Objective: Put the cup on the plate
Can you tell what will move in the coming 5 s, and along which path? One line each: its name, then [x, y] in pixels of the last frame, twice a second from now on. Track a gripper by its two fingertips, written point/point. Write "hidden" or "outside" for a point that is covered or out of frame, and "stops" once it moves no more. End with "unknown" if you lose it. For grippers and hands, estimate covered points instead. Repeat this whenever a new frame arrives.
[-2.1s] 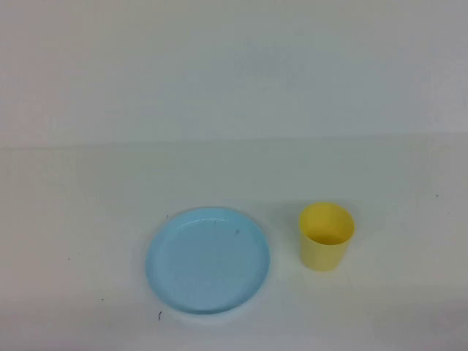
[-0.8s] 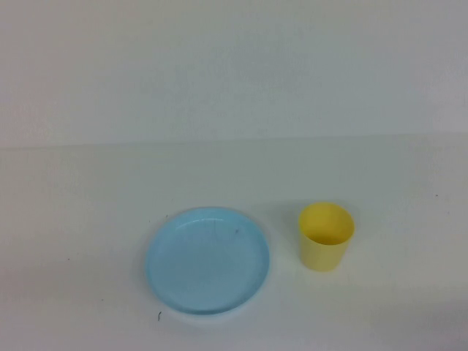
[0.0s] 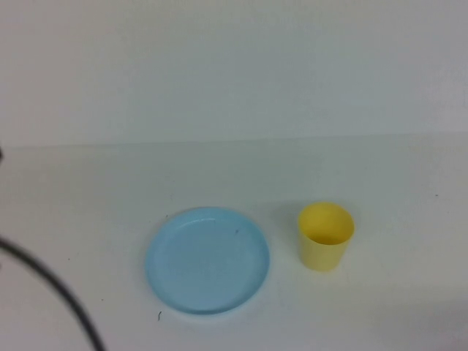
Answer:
light blue plate: [208, 261] [208, 261] [208, 261] [208, 261] [208, 261] [206, 263] [201, 270] [203, 266] [219, 247] [228, 243] [230, 249]
robot's left gripper: outside [131, 225]/[131, 225] [117, 225]/[117, 225] [121, 246]/[136, 245] [136, 249]/[152, 249] [139, 256]/[155, 255] [148, 259]/[152, 259] [152, 255]/[152, 255] [179, 227]/[179, 227] [183, 212]/[183, 212] [186, 228]/[186, 228]

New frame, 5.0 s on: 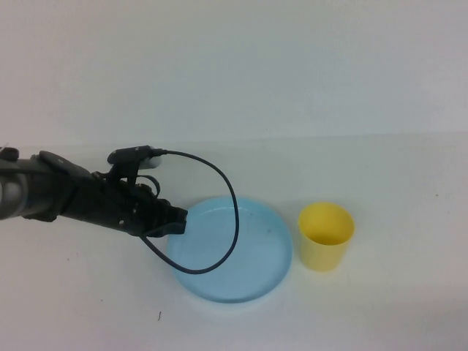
robot's left gripper: [186, 228]/[186, 228] [182, 230]/[191, 231] [183, 125]/[184, 125] outside outside outside outside outside outside outside outside

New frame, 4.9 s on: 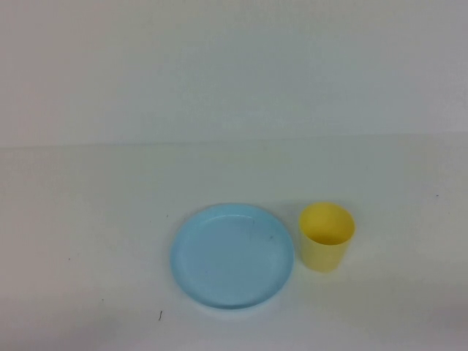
yellow cup: [325, 235] [325, 235] [325, 235] [325, 235] [325, 235] [326, 235] [320, 218] [284, 206] [245, 228] [239, 228] [233, 229]
robot's right gripper: outside outside outside [419, 172]/[425, 165] [346, 191]/[373, 178] [335, 213]/[359, 202] [341, 223]/[343, 222] [275, 188]/[276, 187] [252, 226]/[254, 225] [247, 231]/[253, 226] [230, 184]/[241, 175]

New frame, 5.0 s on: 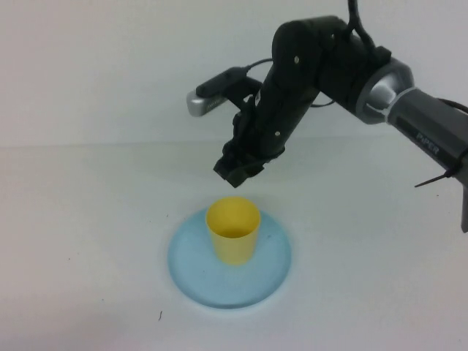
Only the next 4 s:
robot's right gripper: [230, 184]/[241, 175] [240, 29]/[240, 28] outside outside outside outside outside outside outside

